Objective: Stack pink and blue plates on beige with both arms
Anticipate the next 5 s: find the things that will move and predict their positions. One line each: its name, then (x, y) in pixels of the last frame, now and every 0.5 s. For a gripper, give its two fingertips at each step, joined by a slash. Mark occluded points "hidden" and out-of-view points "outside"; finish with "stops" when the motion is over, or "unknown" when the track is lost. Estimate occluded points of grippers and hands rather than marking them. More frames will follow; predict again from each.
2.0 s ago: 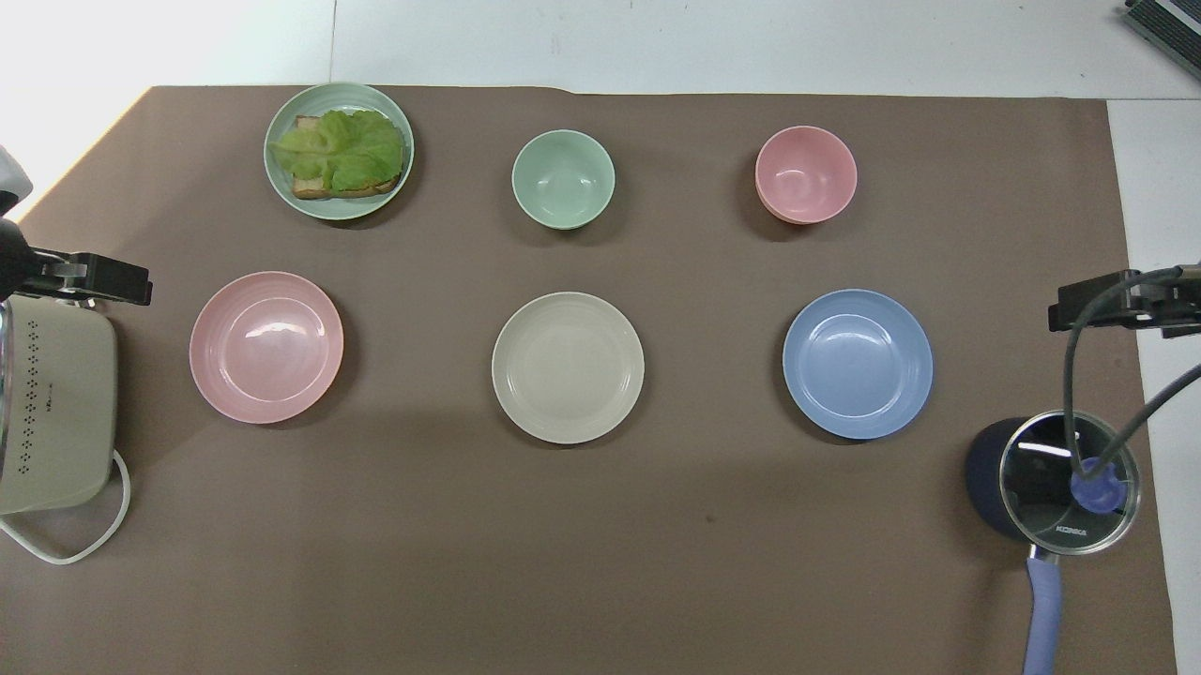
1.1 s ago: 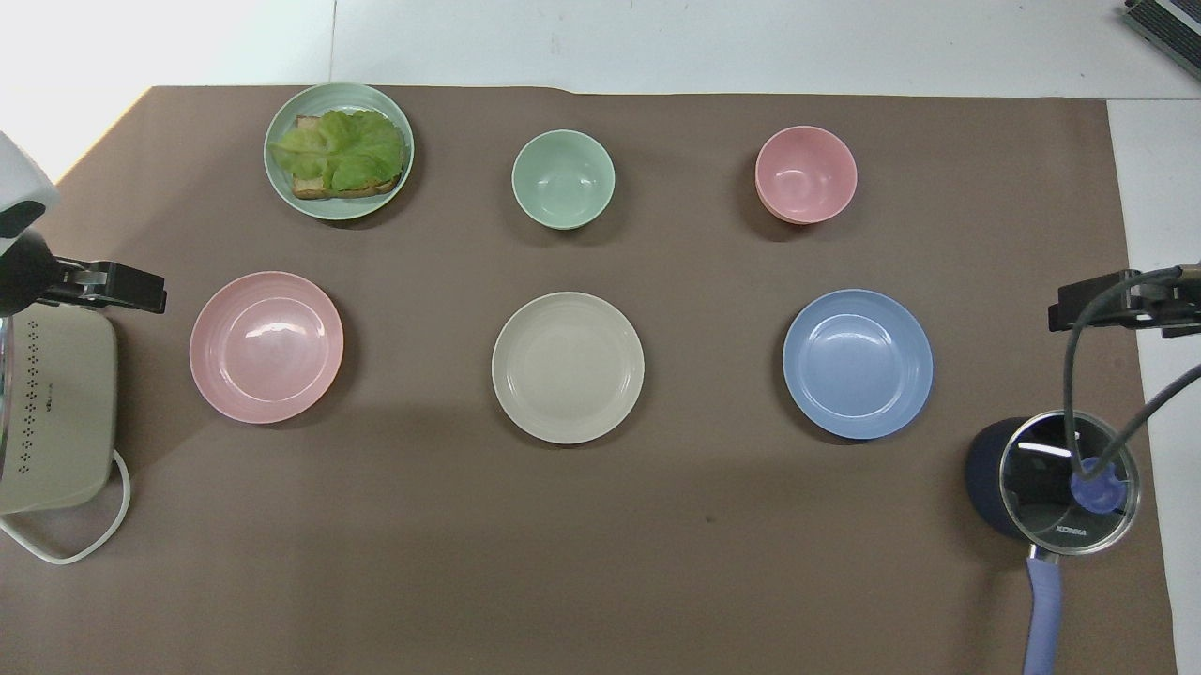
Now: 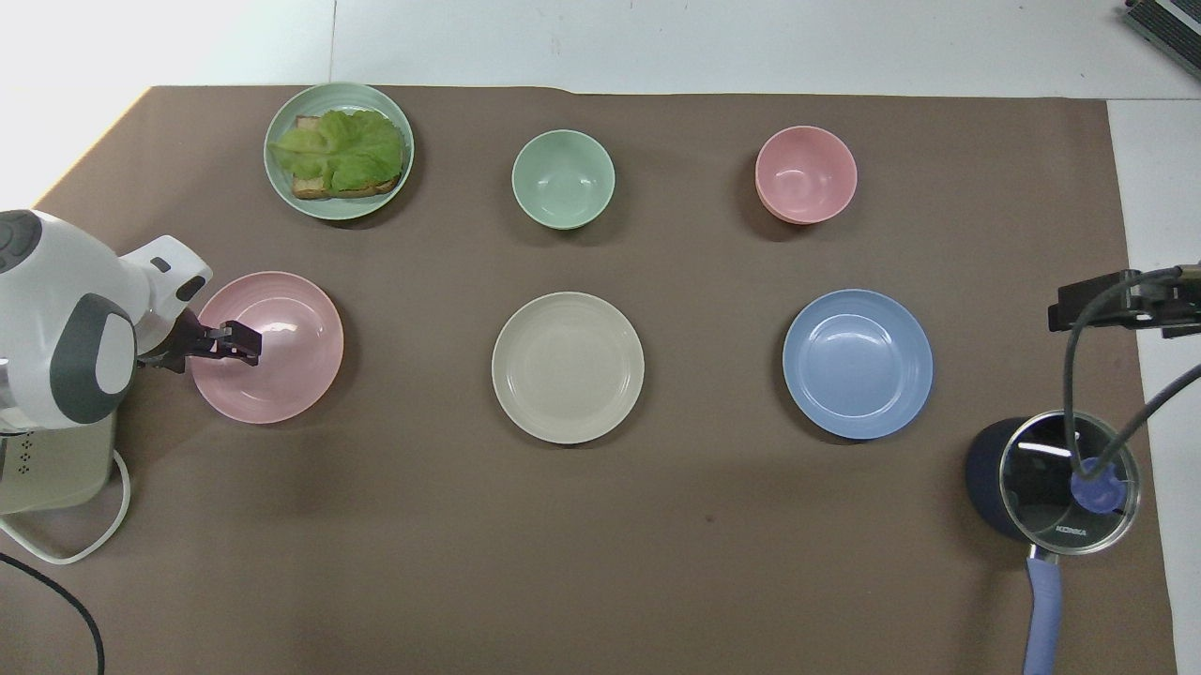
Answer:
pink plate: (267, 347) (270, 347) (284, 350) (317, 338) (408, 327) (535, 343) (564, 365) stops
robot's left gripper: (252, 354)/(185, 362) (249, 365)/(203, 371) (213, 360)/(207, 361) (231, 349)/(227, 350) (416, 346)/(413, 347) (484, 374)/(481, 375) (502, 353)/(453, 365) (308, 274)/(235, 275) (171, 251)/(81, 252) stops
robot's right gripper: (1165, 324)/(1058, 318) (1165, 324)/(1058, 318) (1165, 324)/(1058, 318) (1166, 324)/(1059, 318) (1165, 324)/(1059, 318) (1166, 324)/(1059, 318) (1166, 324)/(1059, 318) (1166, 324)/(1059, 318) (1167, 310)/(1060, 304) (1110, 305)/(1014, 299) (1019, 319)/(940, 314)

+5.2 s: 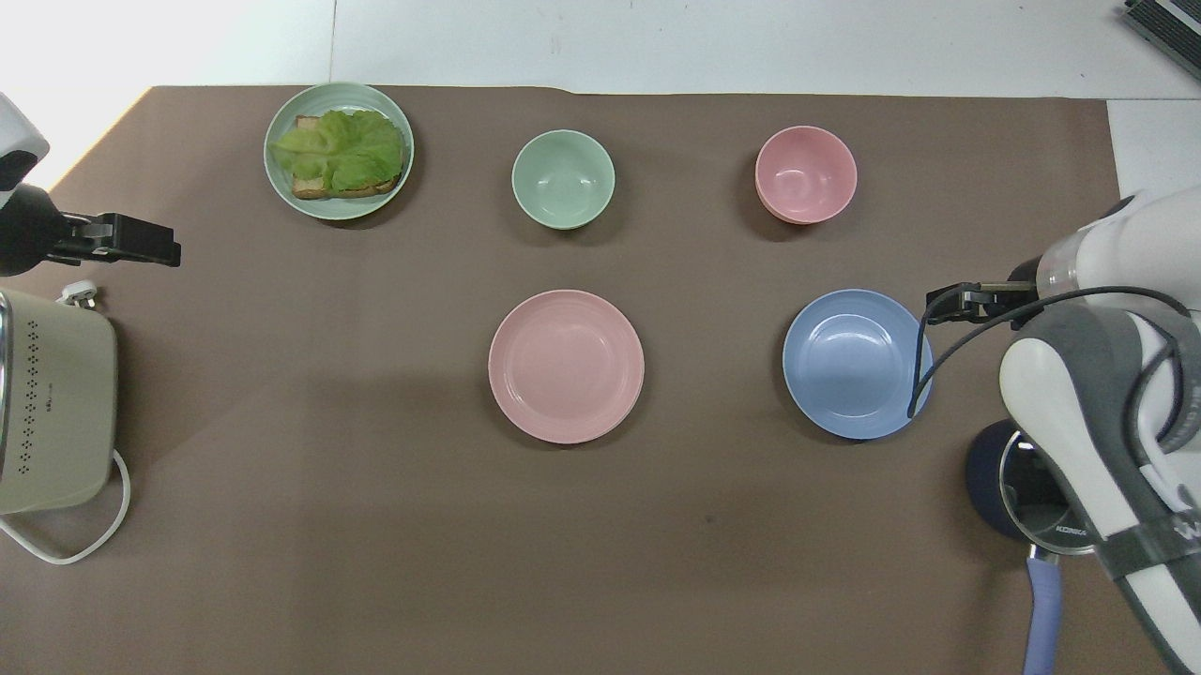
blue plate: (858, 364) (858, 364) (857, 364) (853, 359) (823, 331) (742, 337) (649, 357) (601, 374) (578, 379) stops
robot's right gripper: (999, 321)/(924, 317) (956, 337)/(889, 334) (955, 347)/(895, 348) (922, 350)/(910, 349) (907, 325)/(904, 324) (828, 323)/(825, 323) (737, 344)/(734, 344) (683, 364)/(680, 364) (648, 366)/(646, 367) (659, 348)/(630, 353) (766, 275)/(701, 273)

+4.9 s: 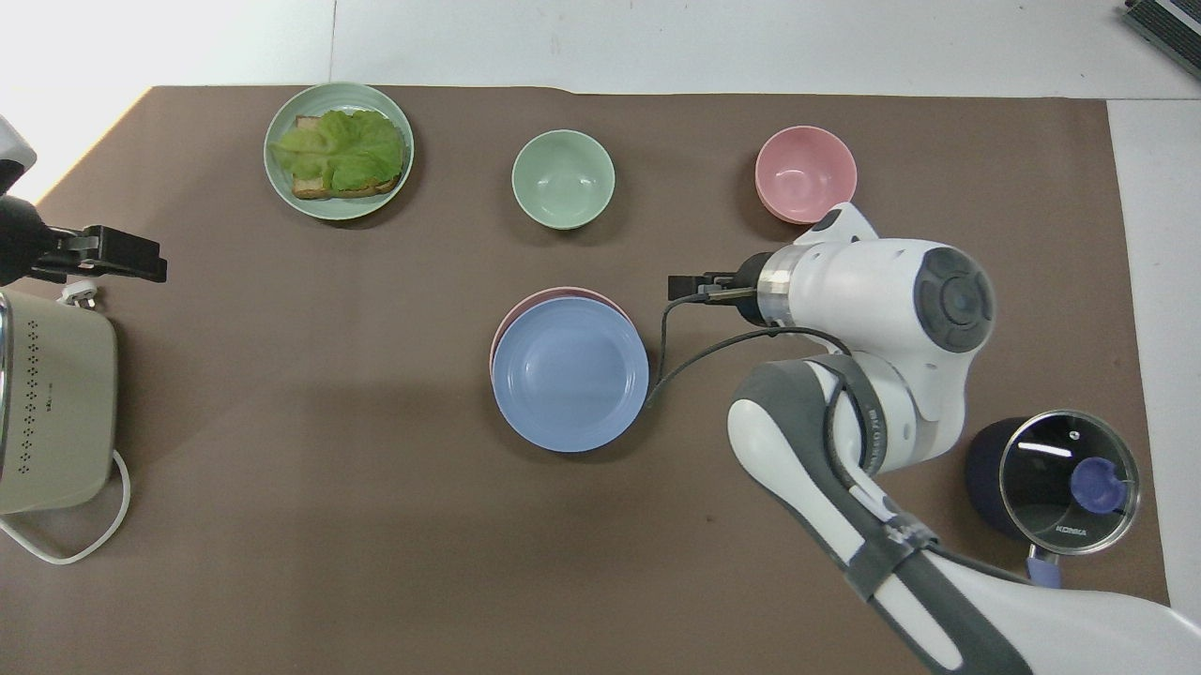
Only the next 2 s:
robot's right gripper: (739, 286)/(678, 286) (945, 277)/(873, 272) (1091, 277)/(998, 277) (1108, 271)/(1012, 271) (1123, 303)/(1020, 299)

